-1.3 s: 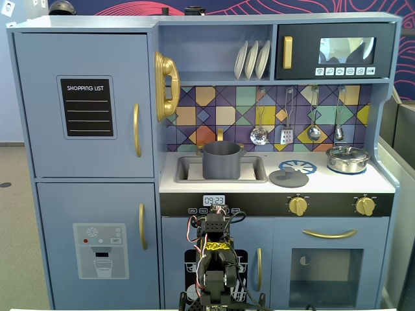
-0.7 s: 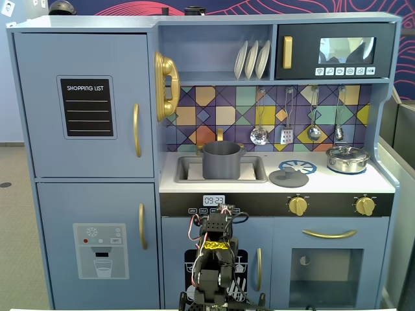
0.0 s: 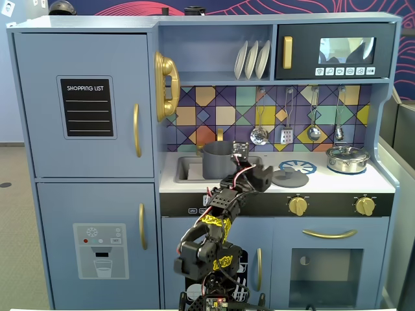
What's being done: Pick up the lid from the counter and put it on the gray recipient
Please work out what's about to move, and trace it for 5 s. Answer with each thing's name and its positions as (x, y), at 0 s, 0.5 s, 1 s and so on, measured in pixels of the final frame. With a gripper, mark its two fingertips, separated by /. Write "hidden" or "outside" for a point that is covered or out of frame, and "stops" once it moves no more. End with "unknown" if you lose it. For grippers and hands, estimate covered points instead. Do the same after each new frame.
gray lid: (289, 178) (289, 178) (289, 178) (291, 175) (292, 172) (270, 153) (241, 139) (224, 143) (224, 145) stops
black gripper: (263, 171)/(272, 167) (283, 178)/(290, 172) (287, 173)/(298, 178) (289, 170)/(298, 173) (291, 167)/(297, 168) (268, 149)/(274, 148) (238, 135)/(245, 134) (221, 138)/(227, 138) (220, 140)/(227, 140) (218, 141)/(231, 141) (218, 157)/(231, 155)

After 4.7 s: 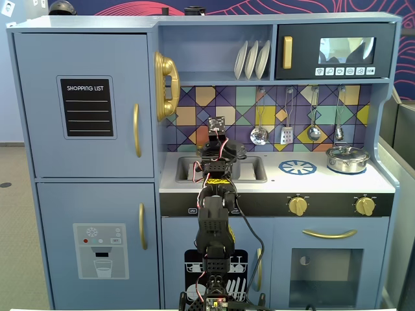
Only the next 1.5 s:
black gripper: (217, 141)/(234, 141) (218, 167)/(229, 165) (219, 193)/(224, 189) (219, 219)/(219, 214)

